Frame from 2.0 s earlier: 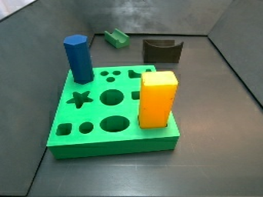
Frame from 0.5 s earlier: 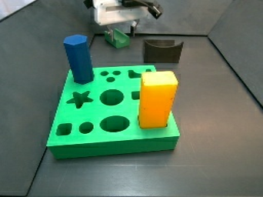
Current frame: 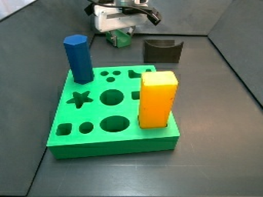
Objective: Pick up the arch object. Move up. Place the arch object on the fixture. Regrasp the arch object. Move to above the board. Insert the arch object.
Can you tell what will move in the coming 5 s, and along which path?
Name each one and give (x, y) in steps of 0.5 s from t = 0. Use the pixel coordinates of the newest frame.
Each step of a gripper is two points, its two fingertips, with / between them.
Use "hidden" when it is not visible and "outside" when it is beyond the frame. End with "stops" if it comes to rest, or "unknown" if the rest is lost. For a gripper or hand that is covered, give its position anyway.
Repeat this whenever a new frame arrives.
green arch block: (118, 38) (119, 38) (119, 36) (119, 29) (119, 17) (121, 6) (126, 1) (137, 1) (149, 2) (159, 2) (166, 2)
gripper: (128, 43)/(118, 45) (127, 44)/(119, 45) (127, 42)/(119, 44) (127, 33)/(119, 35) (128, 22)/(120, 24) (128, 8)/(119, 10) outside (144, 4)/(132, 4) (156, 6)/(143, 6) (166, 6)/(153, 6) (173, 5)/(161, 6)

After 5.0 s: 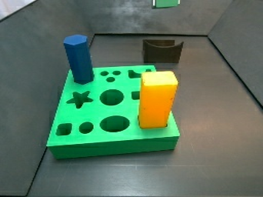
green arch block: (166, 2) (164, 5) (163, 17) (163, 32) (163, 40) (163, 42) stops
gripper: (173, 5)/(161, 6) (174, 5)/(161, 6) (172, 14)/(160, 14) (170, 35)/(159, 35) (170, 43)/(159, 42) (177, 43)/(153, 42) (182, 25)/(155, 25) (186, 9)/(157, 7) (189, 2)/outside (188, 2)/outside (187, 2)/outside

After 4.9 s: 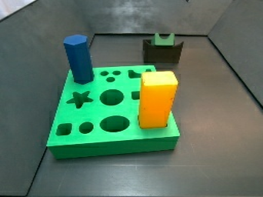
green arch block: (163, 42) (163, 42) (163, 42) (163, 42) (163, 42) (163, 42) (163, 42) (163, 42) (166, 32) (174, 13) (178, 1)
gripper: (187, 2)/outside outside outside outside (179, 7)/(152, 5) (175, 27)/(150, 27) (173, 42)/(149, 42) (174, 44)/(150, 44) (171, 37)/(160, 37) (181, 14)/(169, 14) outside

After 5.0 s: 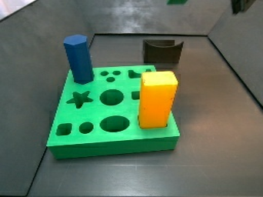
green arch block: (178, 1) hidden hidden hidden hidden (131, 2) (150, 6) (142, 26) (138, 46) (140, 53) (143, 53)
gripper: outside outside outside outside outside outside outside (151, 20)/(133, 19) (147, 45)/(131, 45) (149, 50)/(134, 50) (153, 50)/(138, 50)

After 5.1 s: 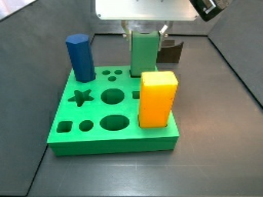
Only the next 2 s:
green arch block: (144, 53) (141, 53) (146, 53) (144, 58) (141, 62)
gripper: (153, 50)/(138, 50) (150, 51)/(135, 50) (155, 50)/(140, 50) (153, 52)/(138, 52) (150, 62)/(135, 62)

